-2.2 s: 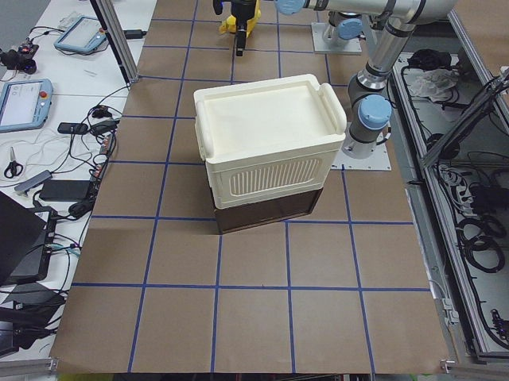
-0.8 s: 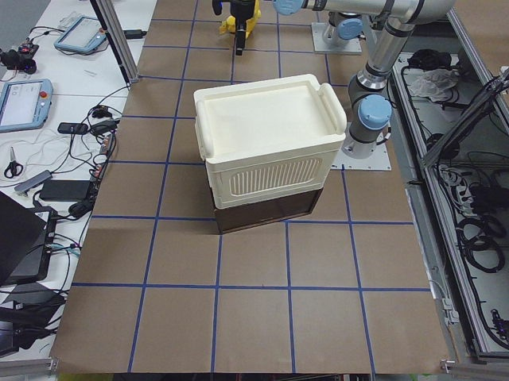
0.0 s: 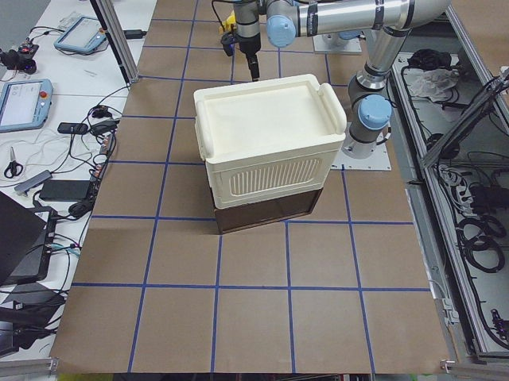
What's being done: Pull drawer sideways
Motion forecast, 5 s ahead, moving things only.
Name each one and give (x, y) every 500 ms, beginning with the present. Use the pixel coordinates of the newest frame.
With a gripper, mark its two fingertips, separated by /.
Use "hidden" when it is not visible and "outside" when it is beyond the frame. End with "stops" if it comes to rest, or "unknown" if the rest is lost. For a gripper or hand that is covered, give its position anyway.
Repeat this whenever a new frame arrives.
black two-finger gripper: (255, 81)/(254, 76) (258, 109)/(257, 104) (257, 118)/(256, 112) (256, 123)/(254, 117) (255, 128)/(253, 123) (254, 130)/(253, 125) (253, 130)/(252, 125) (253, 131)/(252, 126) (252, 131)/(252, 127) (252, 130)/(251, 126) (252, 126)/(251, 122)

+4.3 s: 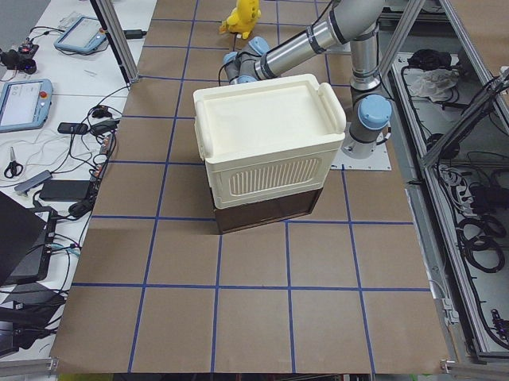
black two-finger gripper: (252, 131)/(251, 128) (252, 127)/(251, 124) (251, 123)/(251, 120) (251, 120)/(250, 116) (250, 116)/(249, 113) (249, 112)/(249, 109) (249, 107)/(248, 104) (249, 105)/(248, 102) (249, 104)/(248, 99) (251, 90)/(250, 85) (254, 70)/(254, 65)

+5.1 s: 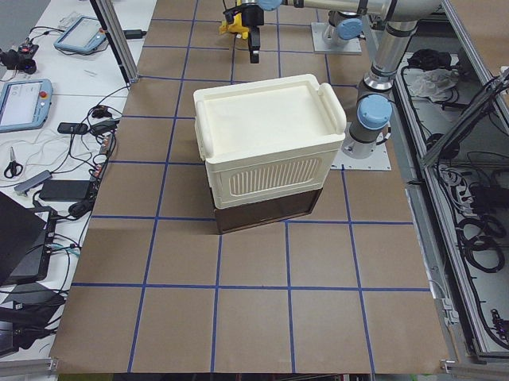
black two-finger gripper: (254, 64)/(254, 59) (261, 58)/(264, 49) (261, 55)/(265, 45) (250, 59)/(255, 50) (248, 61)/(252, 52) (248, 60)/(252, 52) (246, 60)/(249, 52) (243, 60)/(245, 52) stops

